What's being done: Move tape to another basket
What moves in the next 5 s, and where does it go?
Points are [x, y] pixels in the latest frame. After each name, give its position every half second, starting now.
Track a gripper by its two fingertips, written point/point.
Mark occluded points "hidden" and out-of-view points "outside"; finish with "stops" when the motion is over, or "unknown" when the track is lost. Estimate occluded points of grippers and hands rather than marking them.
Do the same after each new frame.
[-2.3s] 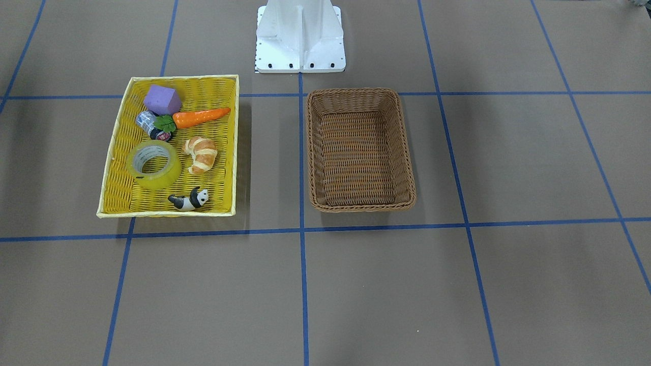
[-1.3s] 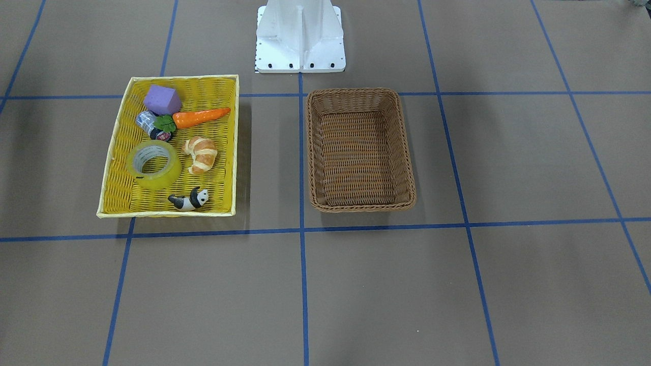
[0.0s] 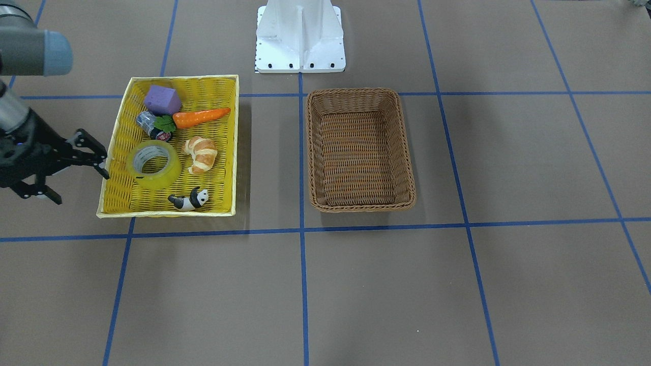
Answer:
yellow tape roll: [156, 165] [157, 164] [158, 164] [160, 164] [134, 174] [118, 184] [158, 184] [224, 158] [291, 133] [345, 112] [351, 106]
robot's left gripper: outside outside outside outside outside outside outside [601, 168]/[561, 138] [488, 146]/[459, 108] [402, 132]/[377, 92] [389, 123]/[365, 82]
robot's right gripper: [108, 178]/[63, 201] [152, 175]/[117, 193] [151, 169]/[120, 186] [151, 174]/[138, 181] [127, 183]/[118, 188] [93, 196]/[82, 201] [138, 194]/[127, 199] [216, 179]/[206, 185] [297, 147]/[288, 153] [331, 123]/[322, 129] [338, 116]/[329, 123]

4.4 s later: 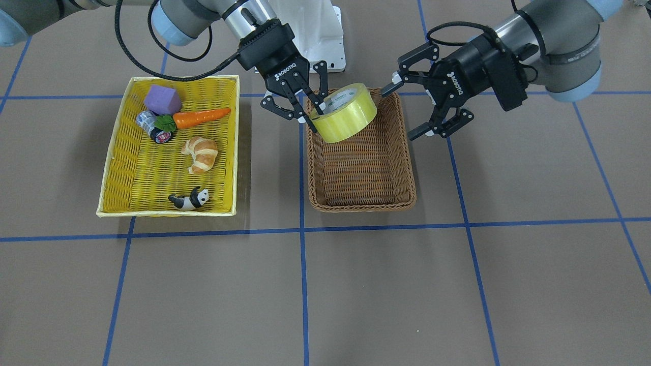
yellow tape roll: [344, 113] [350, 107] [354, 103] [355, 101] [358, 100] [360, 102] [352, 110] [344, 117] [345, 129] [347, 140] [350, 147]
robot's left gripper: [410, 135]/[384, 96] [391, 124]/[367, 83] [380, 120]/[356, 82] [365, 112]/[351, 90] [369, 112]/[355, 90] [372, 109]/[361, 92] [359, 115]/[350, 103] [355, 128]/[345, 118] [358, 140]/[348, 131] [358, 150]/[347, 141] [361, 156]/[349, 146]
robot's right gripper: [328, 126]/[319, 132] [337, 118]/[328, 124] [341, 114]/[332, 120] [344, 105]/[325, 118] [314, 113]/[273, 139] [196, 184]/[148, 198] [44, 211]/outside outside outside outside outside

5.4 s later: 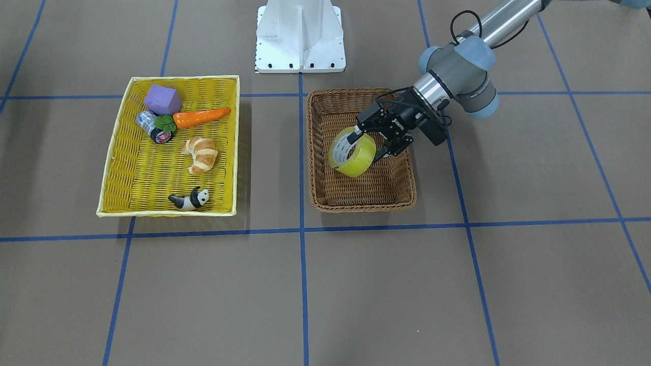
yellow tape roll: [352, 151] [357, 155] [363, 158] stops
robot's left gripper: [370, 159]/[351, 142] [406, 176]/[383, 155] [499, 204]/[467, 186] [628, 216]/[584, 202] outside outside outside outside outside outside outside

